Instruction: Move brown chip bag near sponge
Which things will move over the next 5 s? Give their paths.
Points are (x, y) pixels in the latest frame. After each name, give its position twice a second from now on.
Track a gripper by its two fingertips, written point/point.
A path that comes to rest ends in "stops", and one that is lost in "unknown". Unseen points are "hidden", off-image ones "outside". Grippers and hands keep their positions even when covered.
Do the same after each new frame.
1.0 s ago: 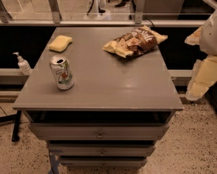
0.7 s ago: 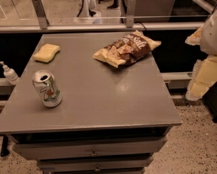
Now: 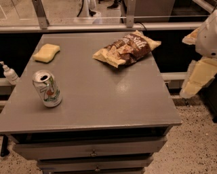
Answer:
brown chip bag: (127, 49) (127, 49) (127, 49) (127, 49) (127, 49) (126, 49) (123, 49) (115, 50) (109, 50) (104, 48) (98, 43)
robot gripper with yellow fingers: (184, 96)/(183, 41) (166, 86)/(171, 39) (153, 72)/(165, 32) (149, 62)/(166, 29) (146, 52)/(168, 25) (135, 54)/(155, 31) (127, 60)/(143, 38) (125, 59)/(133, 45) (121, 55)/(125, 46) (116, 49)/(119, 43) (110, 45)/(114, 39)

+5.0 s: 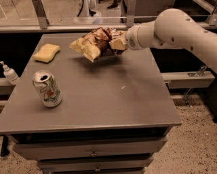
brown chip bag: (98, 43) (100, 39) (102, 32) (95, 30) (90, 32) (80, 34) (76, 37) (74, 38) (75, 39) (76, 40) (77, 40)
robot gripper with yellow fingers: (110, 45)/(114, 39) (110, 41)/(114, 36) (111, 34)/(114, 29) (104, 32)/(107, 27) (97, 33)/(101, 28) (88, 36)/(93, 30) (84, 38)/(88, 32) (80, 41)/(87, 33) (76, 46)/(92, 31) (76, 50)/(99, 30) (86, 51)/(113, 30)

